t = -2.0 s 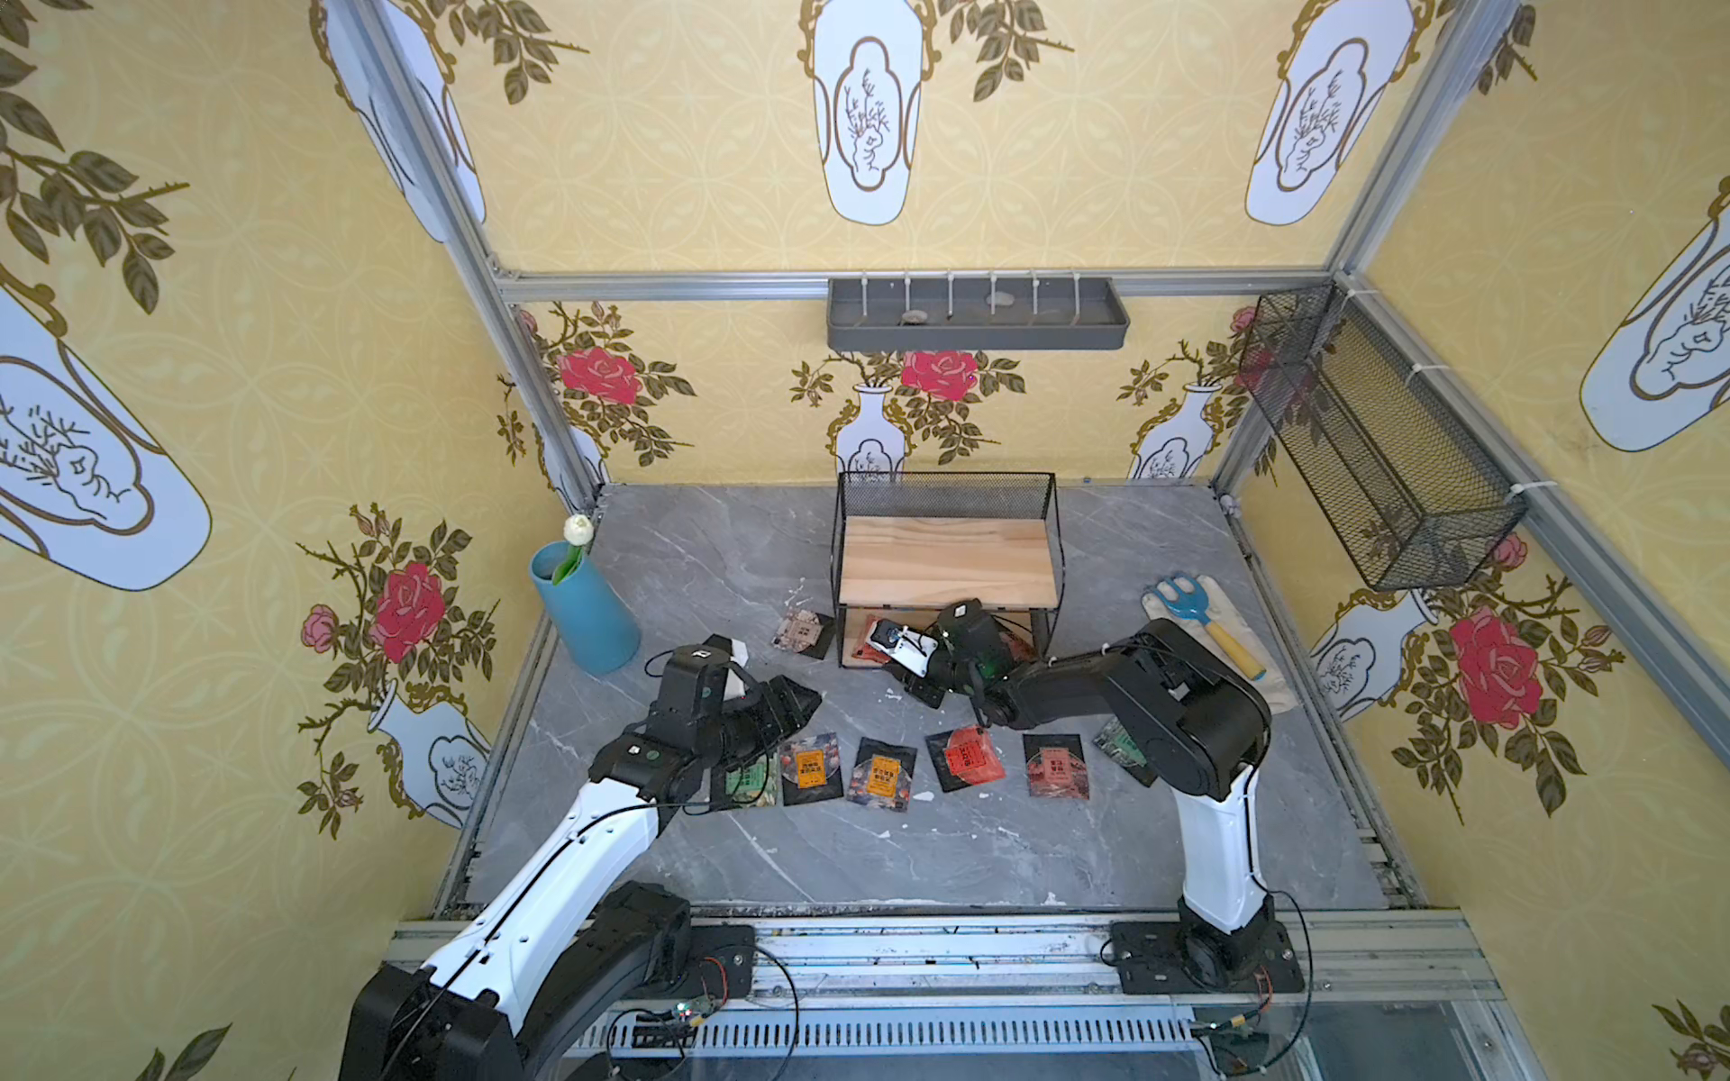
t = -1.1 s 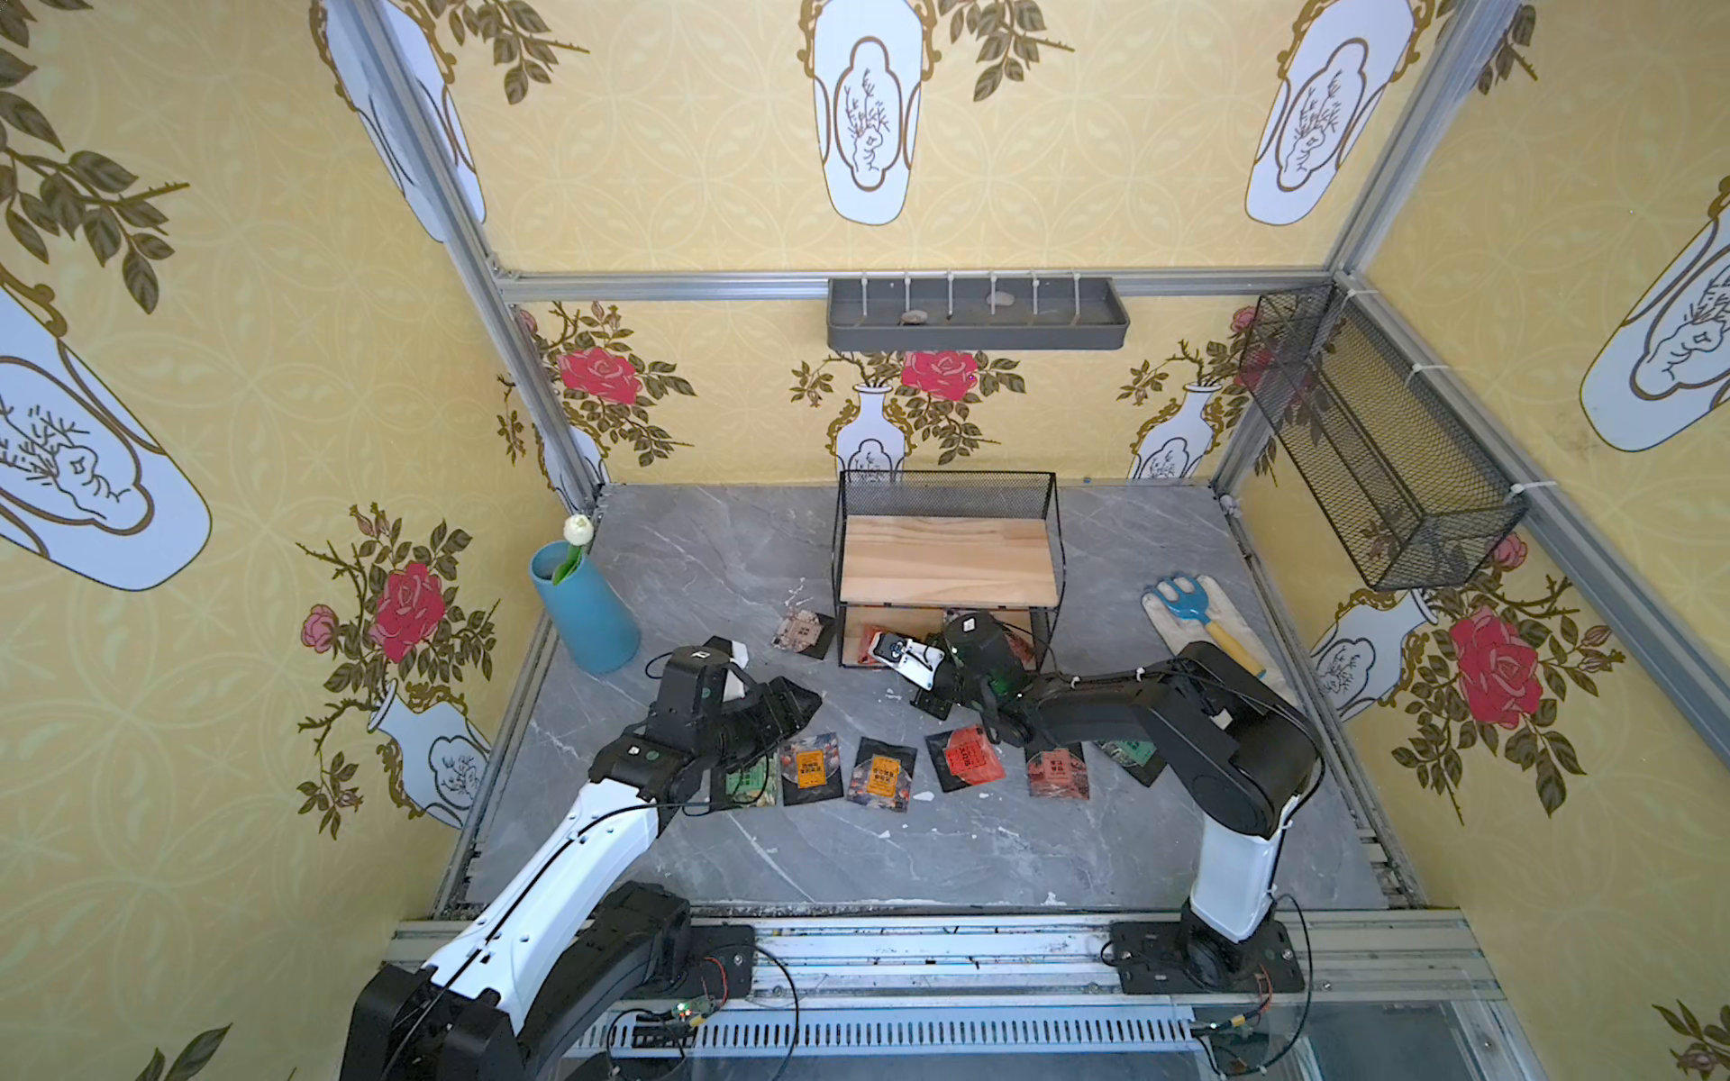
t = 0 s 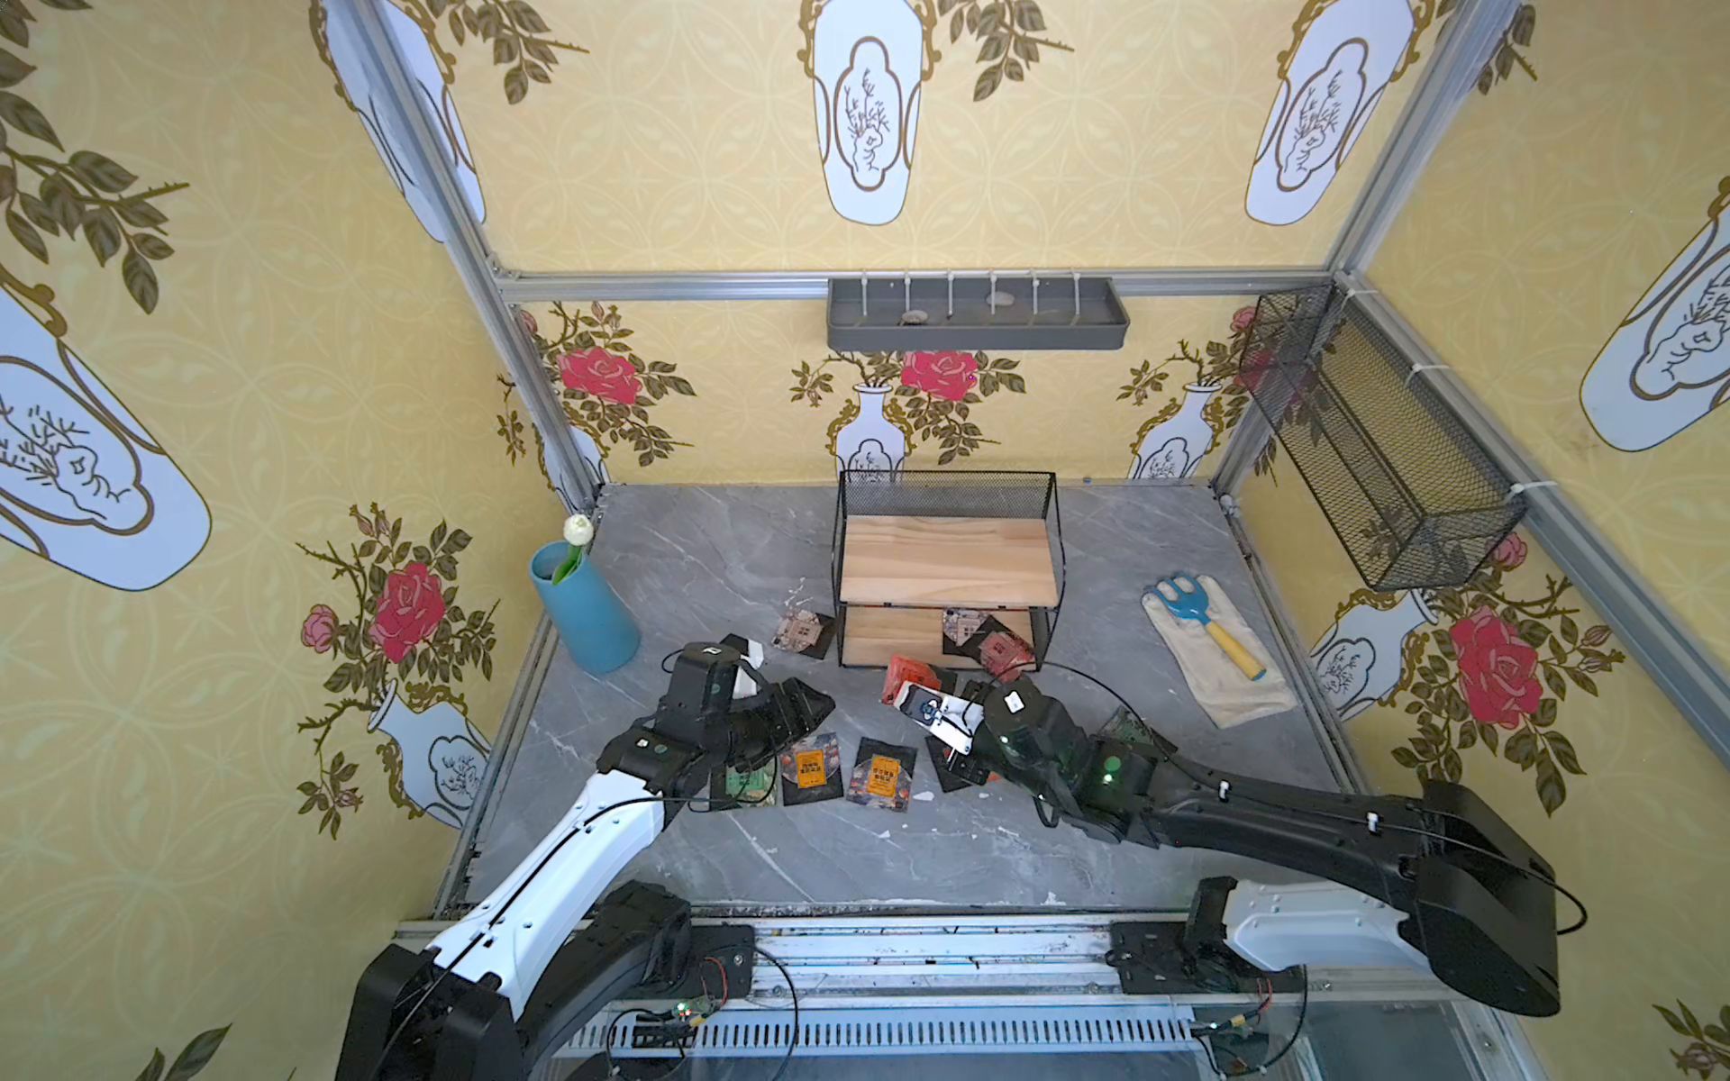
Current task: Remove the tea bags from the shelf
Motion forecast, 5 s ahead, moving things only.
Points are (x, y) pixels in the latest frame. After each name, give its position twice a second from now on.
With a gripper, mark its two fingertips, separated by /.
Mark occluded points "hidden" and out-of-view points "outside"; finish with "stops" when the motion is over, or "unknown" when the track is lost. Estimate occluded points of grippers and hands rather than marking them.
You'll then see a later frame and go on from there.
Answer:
bright red tea bag: (911, 684) (1002, 646) (1134, 608) (1128, 633) (1112, 643) stops
robot's left gripper: (798, 728)/(832, 704) (813, 720)/(848, 697) (823, 721)/(859, 700) (823, 725)/(859, 704) (824, 726)/(860, 704) (824, 726)/(859, 704) (839, 713)/(879, 699) (927, 691)/(970, 727) (967, 687)/(988, 739) (986, 670)/(1004, 721) (994, 667)/(1011, 717)
robot's right gripper: (925, 706)/(926, 703) (1016, 675)/(1018, 673) (1137, 633)/(1140, 632) (1130, 639)/(1133, 639) (1108, 641)/(1111, 641) (1094, 639)/(1111, 640) (1094, 624)/(1129, 626) (1096, 642)/(1136, 647) (1103, 650)/(1145, 656) (1126, 646)/(1172, 654) (1138, 644)/(1184, 653)

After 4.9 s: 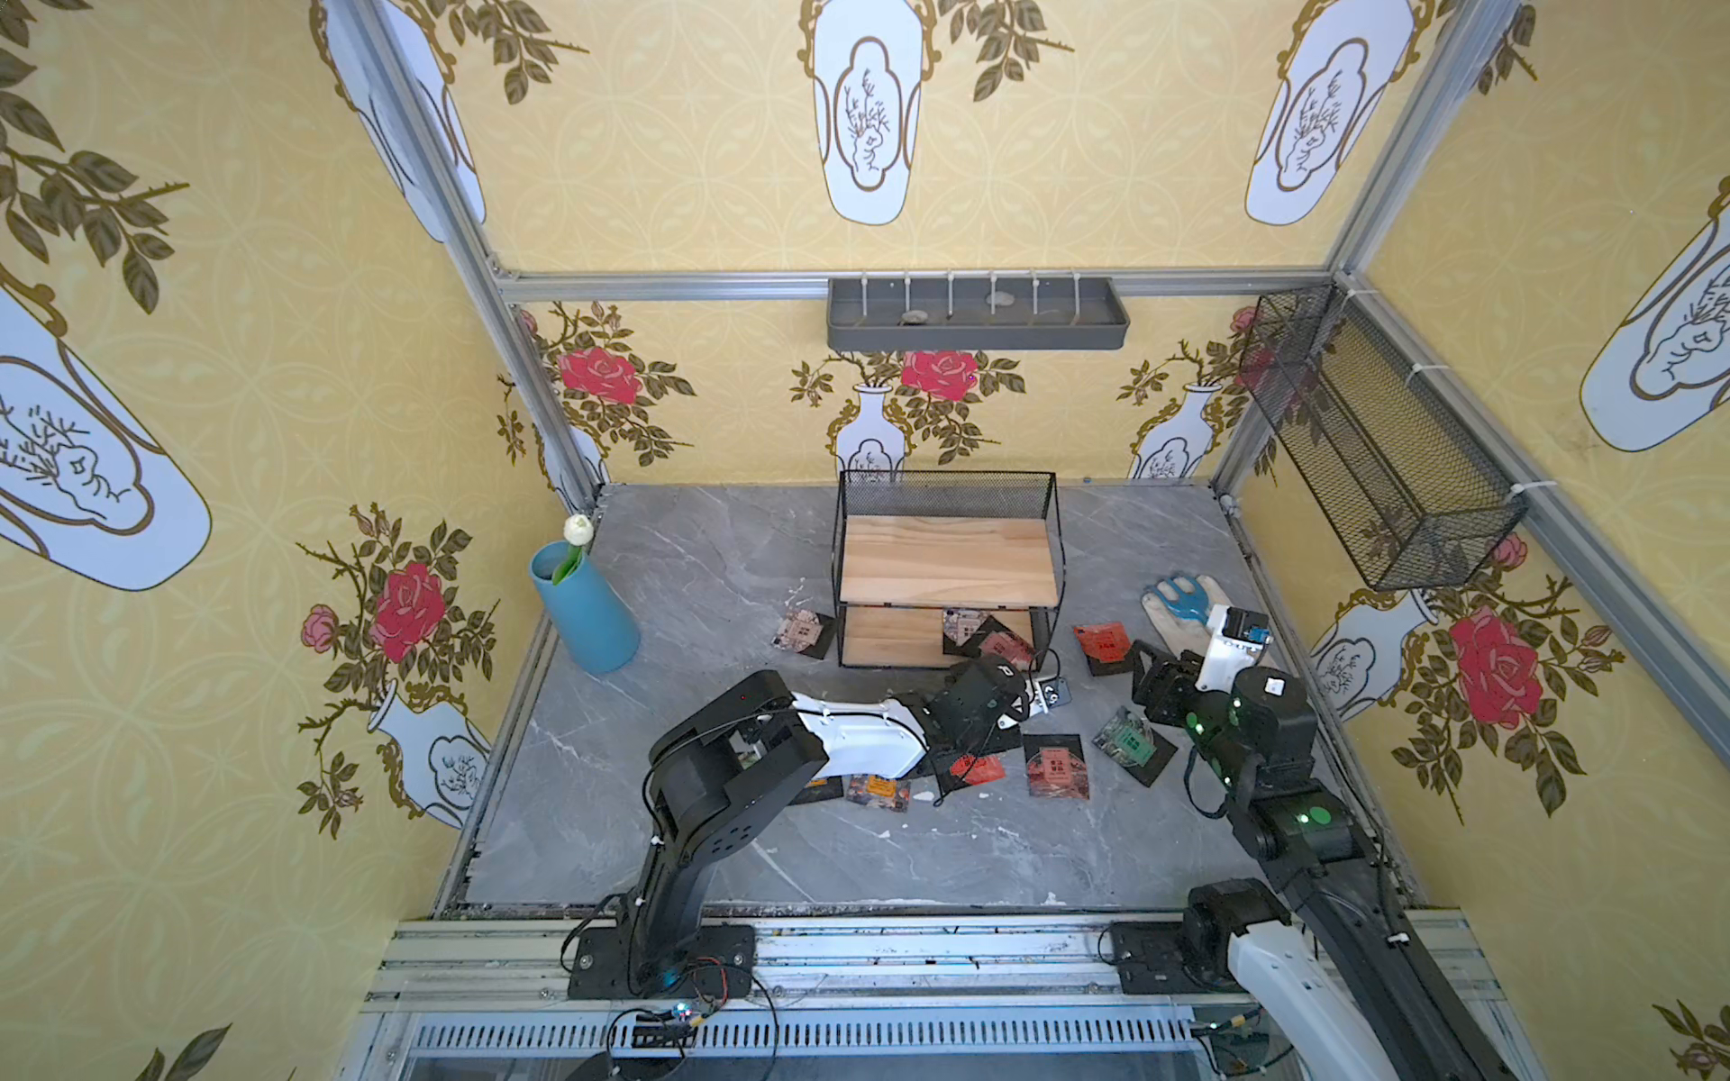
robot's left gripper: (995, 666)/(1011, 716) (992, 654)/(1009, 703) (996, 650)/(1012, 694) (1000, 664)/(1009, 690) (999, 669)/(1004, 683) (988, 668)/(993, 678) (985, 661)/(988, 667) (979, 646)/(994, 686) (975, 634)/(995, 679) (984, 646)/(997, 677) (989, 660)/(993, 670)
robot's right gripper: (1136, 644)/(1183, 654) (1142, 642)/(1189, 652) (1150, 640)/(1197, 651) (1159, 638)/(1206, 650) stops

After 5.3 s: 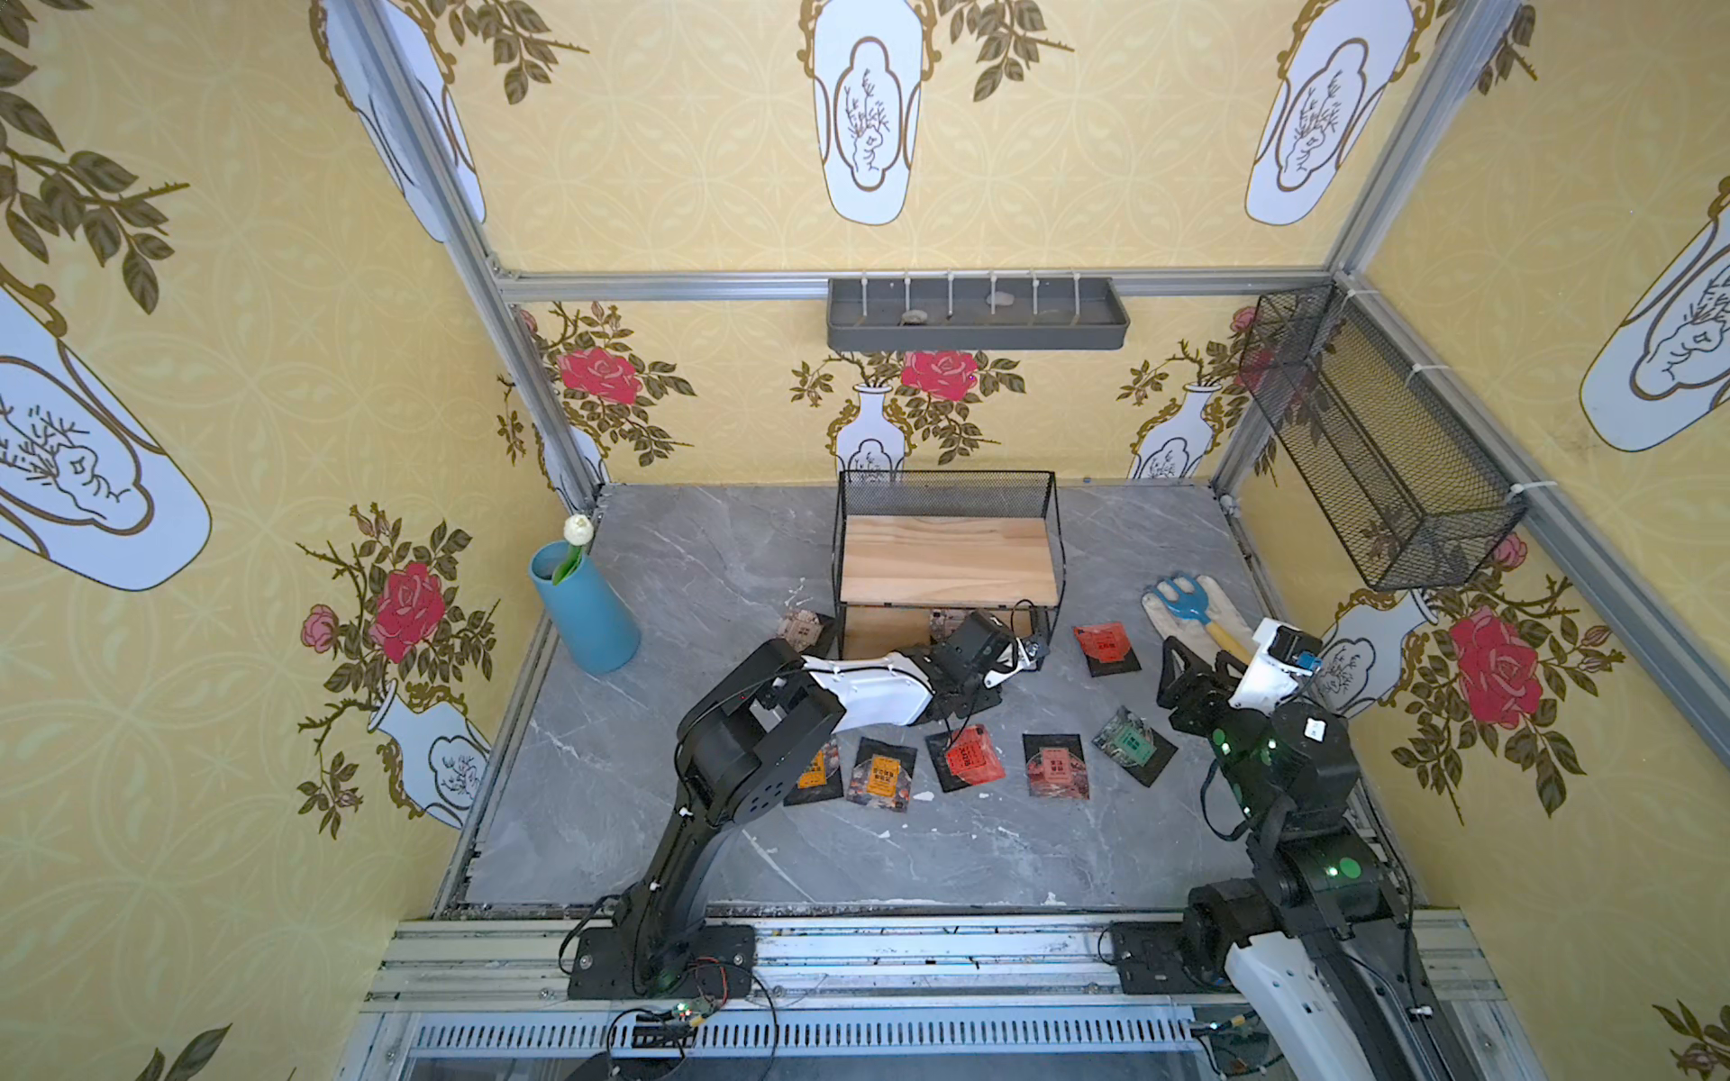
pinkish red tea bag: hidden hidden hidden (961, 660) (932, 681) (876, 704) (806, 713) hidden hidden hidden (752, 719)
robot's left gripper: (981, 664)/(985, 672) (973, 657)/(975, 661) (975, 648)/(975, 648) (973, 655)/(973, 655) (961, 664)/(961, 664) (881, 701)/(881, 701) (795, 716)/(795, 716) (756, 702)/(756, 702) (764, 698)/(764, 698) (756, 701)/(767, 707) (754, 690)/(780, 700)

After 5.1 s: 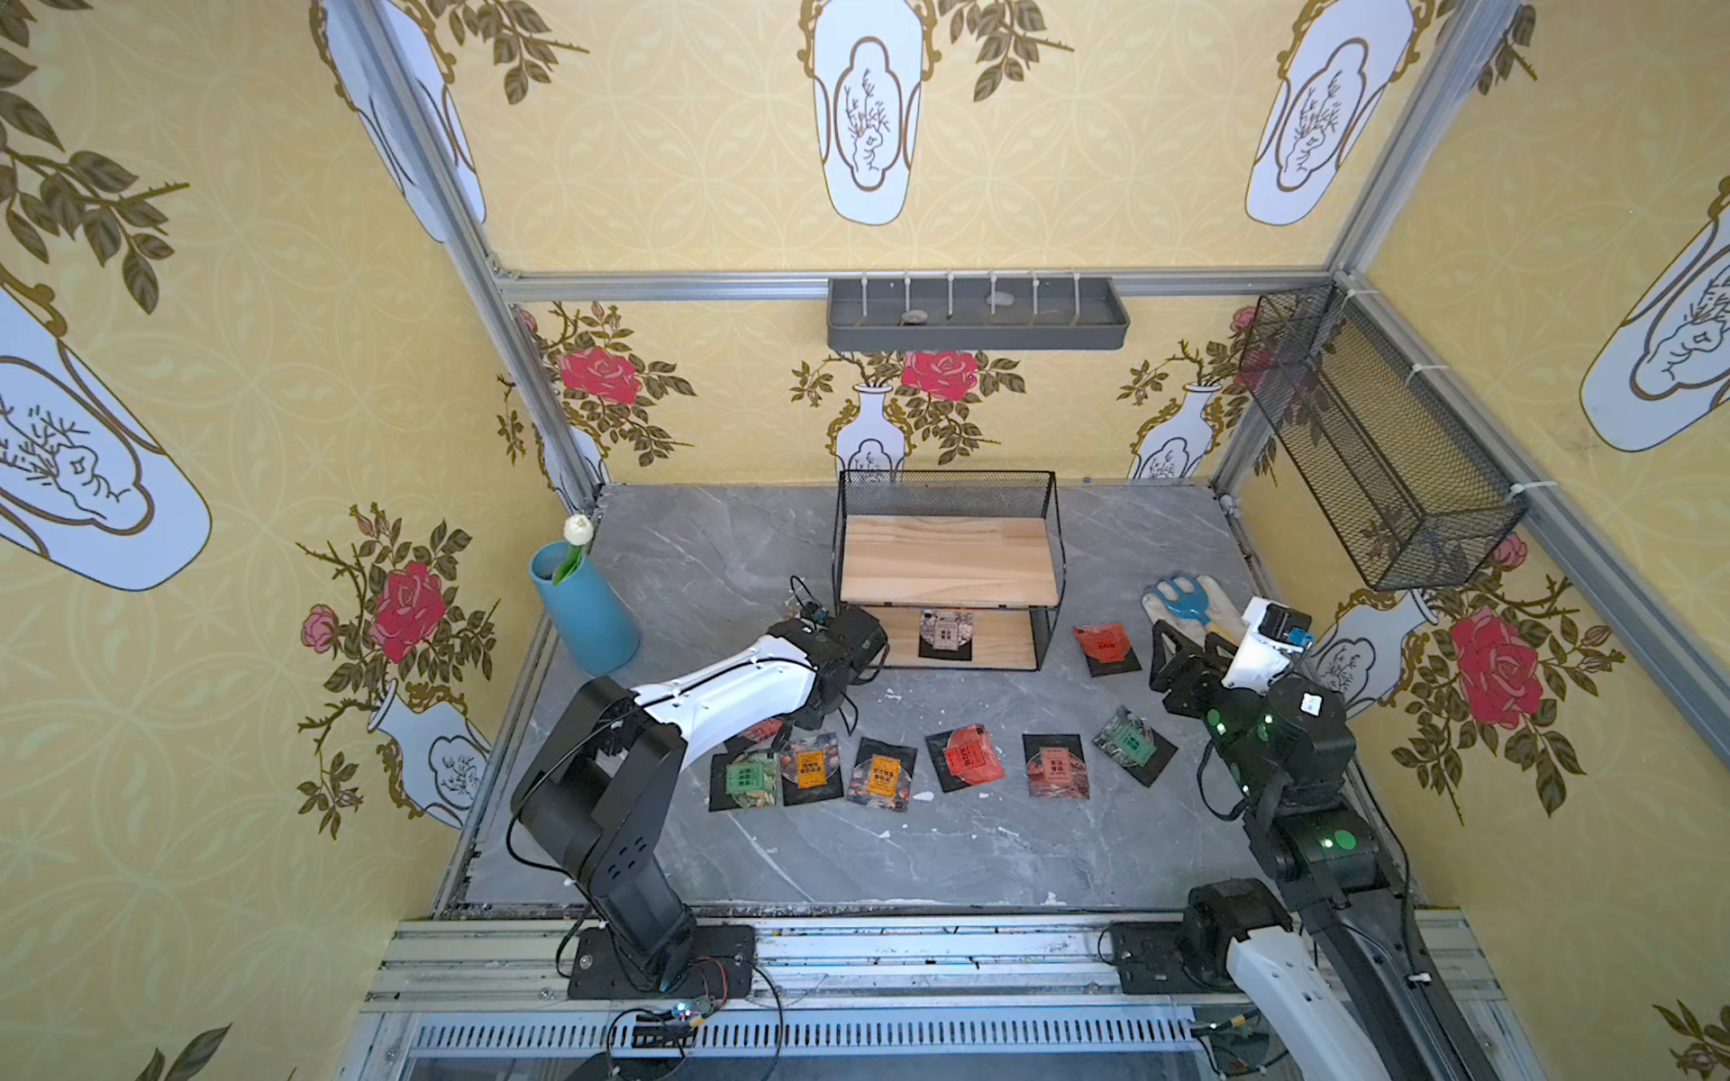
robot's left gripper: (750, 688)/(785, 701) (785, 677)/(827, 694) (875, 693)/(915, 730) (946, 697)/(974, 742) (966, 662)/(994, 706) (959, 646)/(986, 689) (954, 636)/(981, 676) (961, 647)/(982, 678) (964, 660)/(970, 669) (952, 676)/(956, 682) (949, 670)/(951, 672)
robot's right gripper: (1157, 625)/(1207, 636) (1151, 626)/(1200, 637) (1151, 635)/(1198, 646) (1156, 648)/(1203, 658) (1163, 655)/(1211, 666) (1166, 654)/(1214, 666) (1168, 655)/(1217, 667) stops

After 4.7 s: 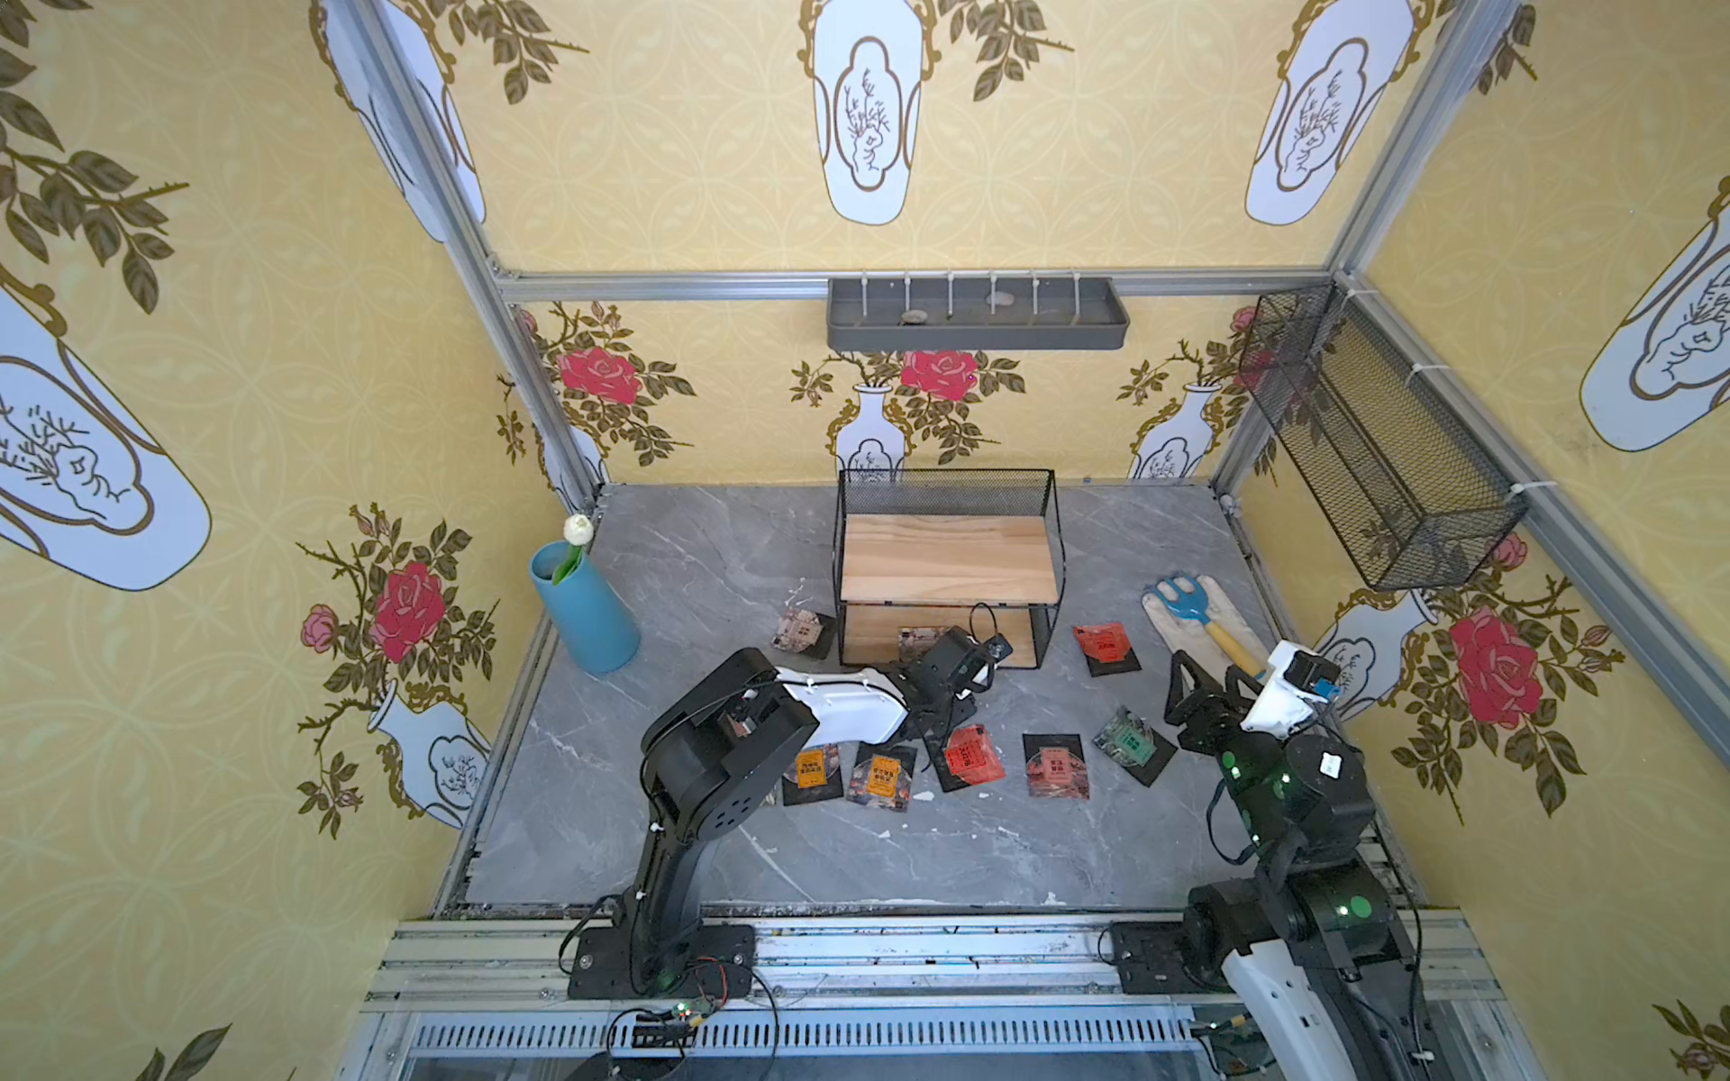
beige tea bag: (922, 646) (922, 649) (922, 649) (921, 648) (920, 644) (924, 652) (930, 672) (903, 688) (857, 692) hidden hidden
robot's left gripper: (947, 679)/(951, 683) (950, 665)/(951, 666) (931, 668)/(950, 704) (923, 648)/(944, 682) (929, 671)/(931, 674) (932, 664)/(932, 664) (946, 678)/(946, 678) (918, 691)/(918, 691) (850, 693)/(850, 693) (749, 668)/(749, 668) (736, 640)/(736, 640)

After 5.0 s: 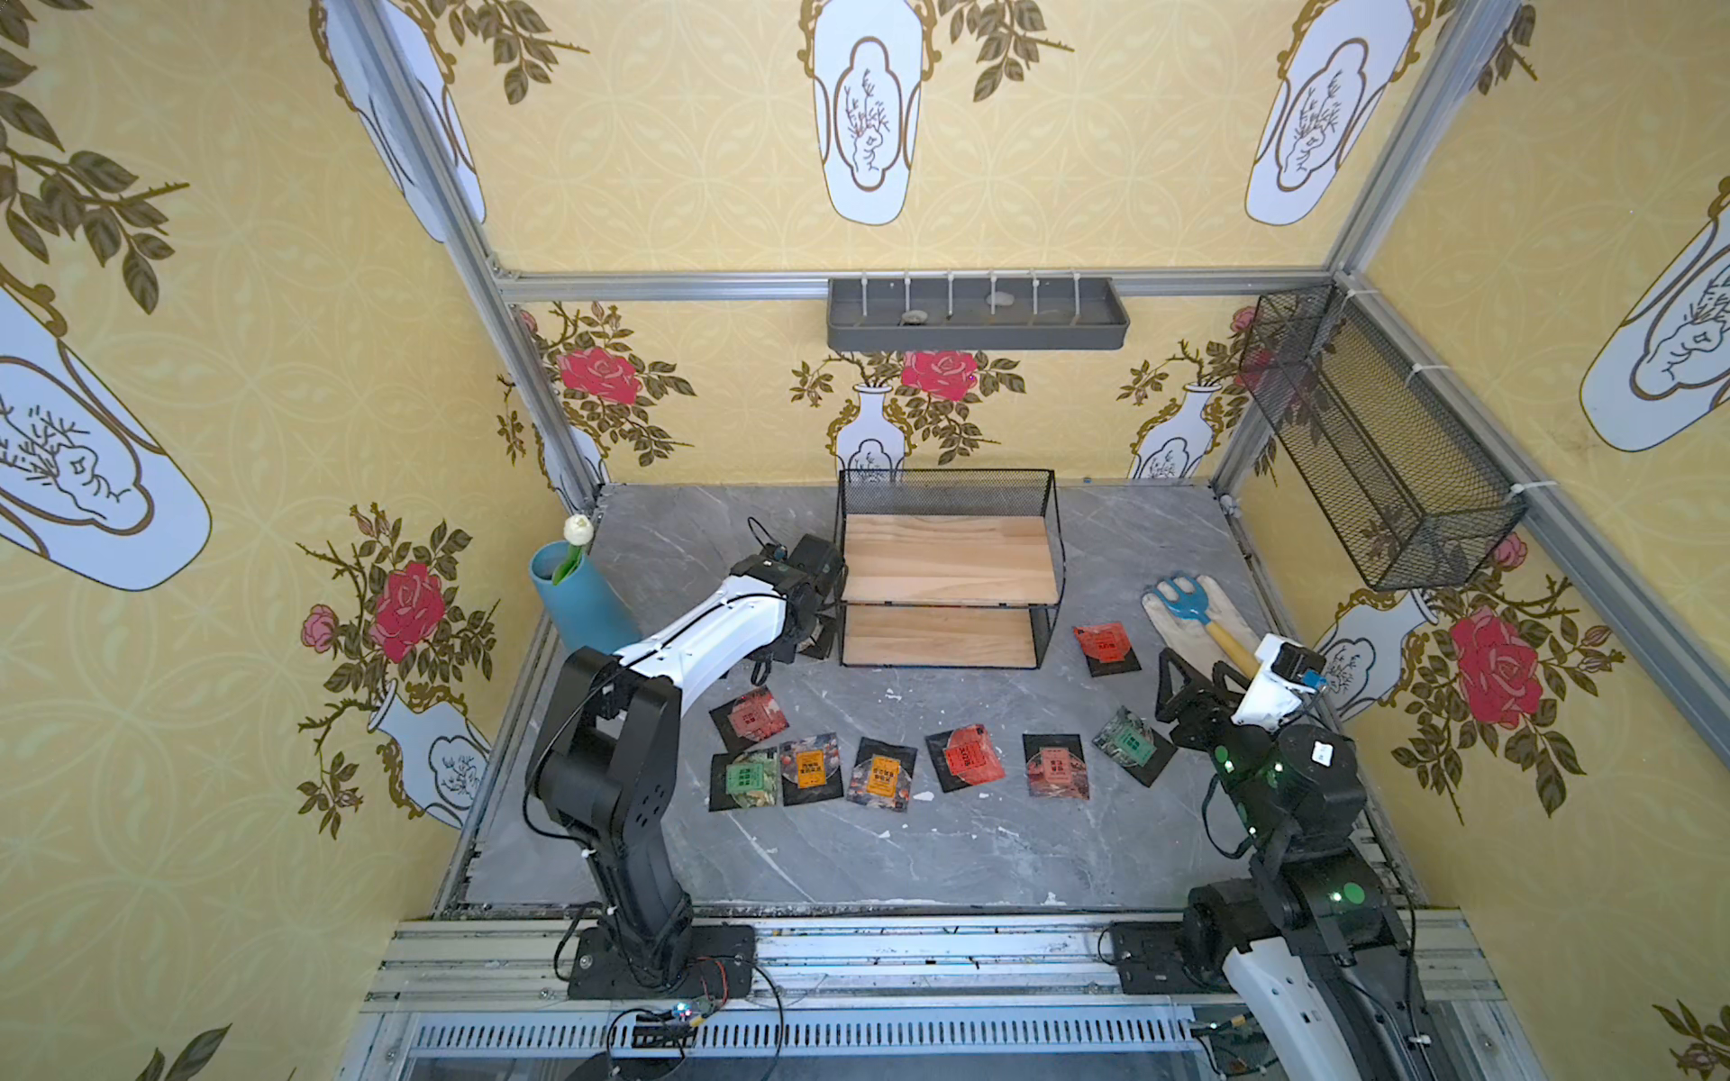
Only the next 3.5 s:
robot's left gripper: (736, 640)/(736, 640) (734, 623)/(734, 623) (741, 627)/(752, 629) (724, 623)/(769, 626) (718, 607)/(784, 602) (606, 635)/(674, 618) (609, 661)/(676, 644) (620, 663)/(688, 651)
robot's right gripper: (1165, 652)/(1215, 664) (1167, 649)/(1217, 663) (1165, 647)/(1216, 661) (1158, 641)/(1211, 655) (1146, 598)/(1216, 620) (1200, 634)/(1265, 668) (1177, 661)/(1241, 688) (1162, 655)/(1230, 674)

